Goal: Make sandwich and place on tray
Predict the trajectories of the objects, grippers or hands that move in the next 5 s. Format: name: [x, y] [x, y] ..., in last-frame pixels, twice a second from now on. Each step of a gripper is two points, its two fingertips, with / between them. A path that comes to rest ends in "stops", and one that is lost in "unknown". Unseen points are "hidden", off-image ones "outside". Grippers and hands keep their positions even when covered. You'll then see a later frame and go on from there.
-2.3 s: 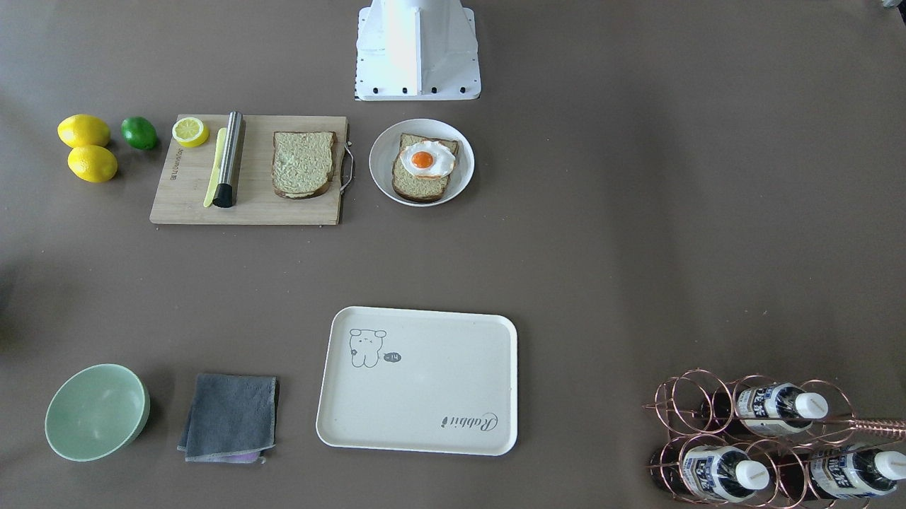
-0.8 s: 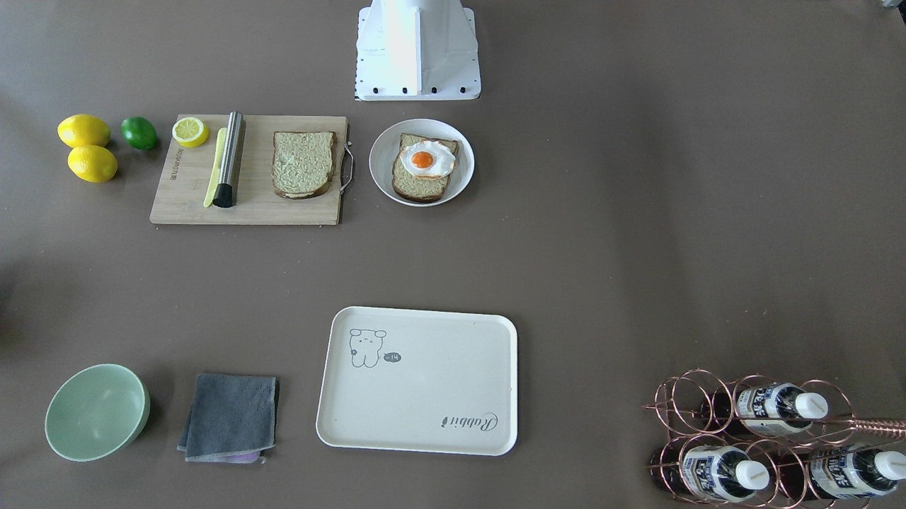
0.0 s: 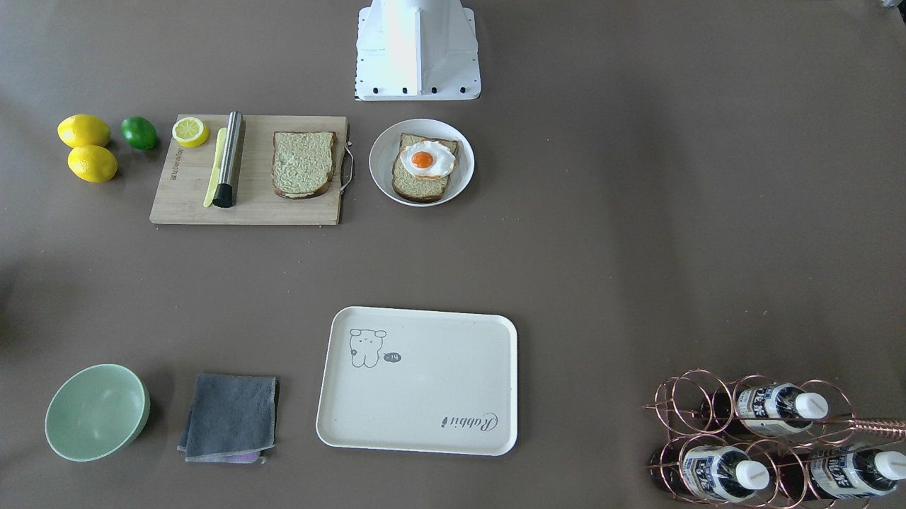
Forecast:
robot's left gripper: outside outside outside [870, 242]/[813, 213] [724, 246]/[671, 228] [612, 234]/[562, 219] [566, 225]/[516, 210] [561, 225]/[511, 210] stops
robot's right gripper: outside outside outside outside [60, 190]/outside [187, 163]/[130, 166] [266, 148]/[219, 152] [285, 143]/[241, 149] [289, 145]/[250, 151] [291, 141]/[259, 145] [290, 140]/[262, 143]

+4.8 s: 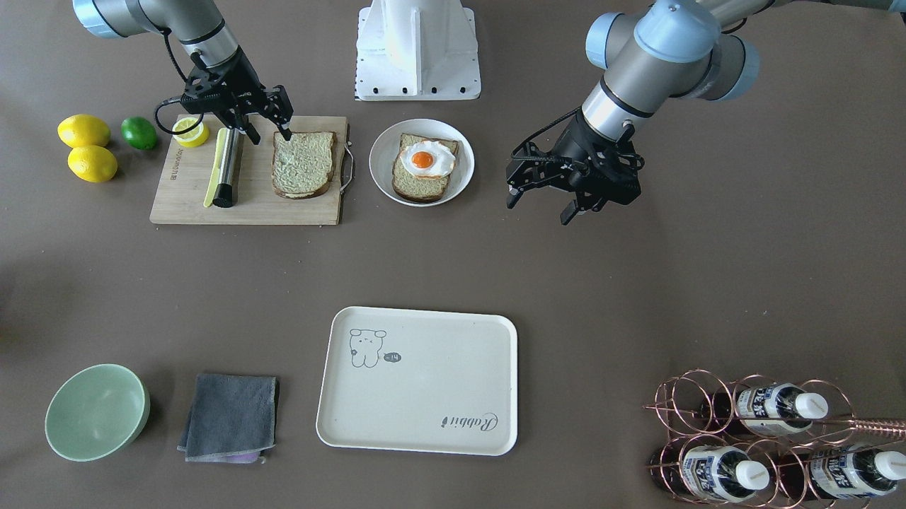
plain bread slice: [303, 164] [303, 163] [303, 161] [307, 155] [311, 147] [322, 141] [361, 141] [400, 140] [424, 143] [428, 148] [425, 150]
robot's right gripper: [290, 140]/[260, 144] [292, 138]/[265, 142] [293, 137]/[269, 141] [284, 139]/[279, 139] [283, 128]/[280, 129] [291, 107]/[289, 108] [347, 102]/[345, 102] [389, 102]/[386, 102] [403, 106]/[401, 106] [409, 115]/[407, 115] [402, 120]/[400, 120]

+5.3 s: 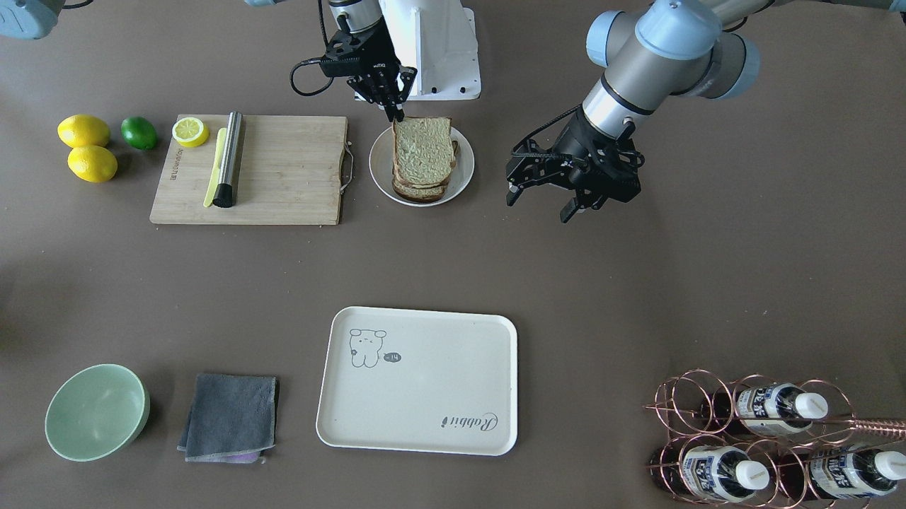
robot's left gripper: [556, 223]/[506, 208] [555, 222]/[505, 206] [542, 214]/[493, 200] [524, 198]/[478, 187] [512, 186]/[468, 175] [500, 173]/[458, 164] [495, 168]/[455, 161] [477, 163]/[460, 159] [476, 165]/[461, 162] [468, 165]/[466, 165] [470, 175]/[469, 174]
robot's right gripper: [401, 121]/[396, 121] [397, 137]/[364, 137] [313, 194]/[264, 190] [149, 238]/[85, 237] outside outside outside stops

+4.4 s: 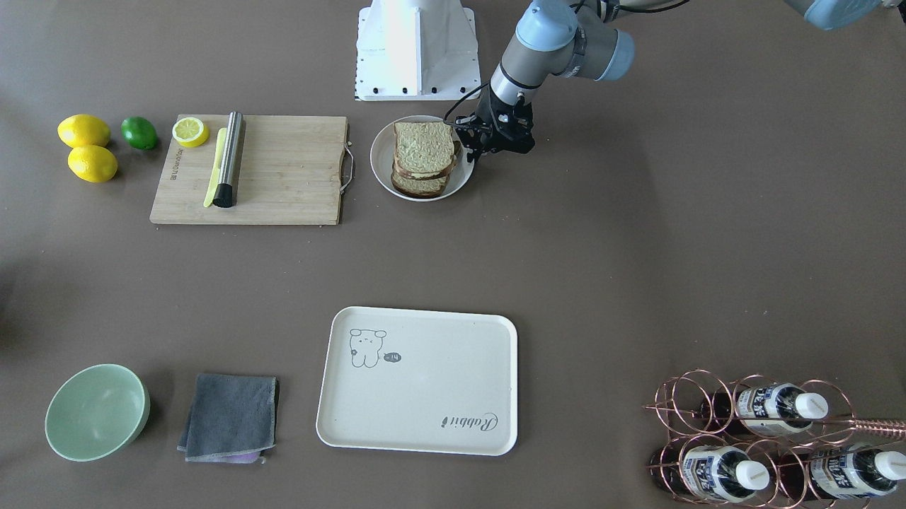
plain bread slice: [423, 148] [425, 156] [423, 193] [416, 259] [410, 325] [410, 369] [414, 378] stops
round white plate: [422, 158] [424, 168] [422, 206] [416, 273] [411, 340] [411, 381] stops
bread slice with fried egg: [425, 164] [426, 172] [423, 211] [418, 279] [412, 348] [413, 388] stops
robot's left gripper: [472, 166]/[464, 164] [467, 170]/[466, 169] [475, 194]/[474, 194] [465, 269]/[463, 268] [462, 347]/[461, 347] [475, 385]/[472, 385] [490, 390]/[462, 384] [519, 370]/[464, 354] [588, 293]/[535, 275] [728, 271]/[675, 254] [895, 263]/[831, 246]

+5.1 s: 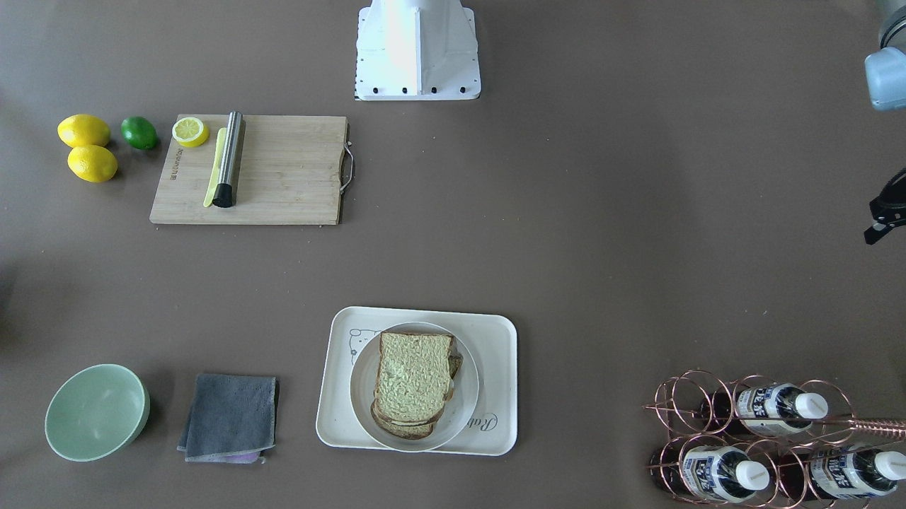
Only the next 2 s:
robot's left gripper: outside/[865, 240] outside outside outside outside

